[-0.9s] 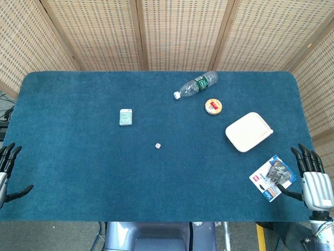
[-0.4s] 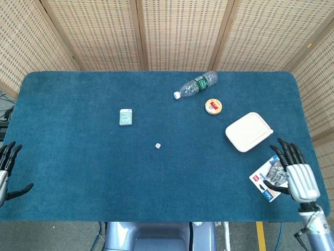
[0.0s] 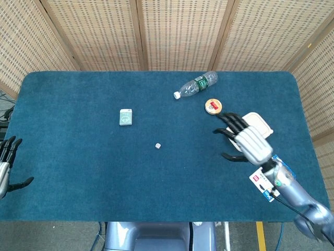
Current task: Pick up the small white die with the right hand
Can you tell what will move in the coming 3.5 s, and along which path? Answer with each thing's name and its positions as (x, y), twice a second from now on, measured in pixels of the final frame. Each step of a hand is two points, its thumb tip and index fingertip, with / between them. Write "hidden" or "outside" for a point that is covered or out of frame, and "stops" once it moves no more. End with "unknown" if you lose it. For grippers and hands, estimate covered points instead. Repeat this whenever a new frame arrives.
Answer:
small white die: (158, 146) (158, 146) (158, 146) hidden (158, 146) (159, 147) (163, 140) (176, 127)
left hand: (33, 178)/(22, 139) (32, 174)/(20, 136) (30, 172)/(17, 134) (28, 172)/(15, 133) (28, 172)/(14, 133) (28, 172)/(15, 134) (31, 173)/(19, 135) (33, 175)/(23, 136)
right hand: (222, 154)/(213, 132) (181, 150)/(168, 132) (159, 152)/(147, 138) (154, 154)/(143, 143) (158, 150)/(152, 143) (161, 149)/(157, 145) (165, 142)/(161, 137) (178, 129)/(174, 123)

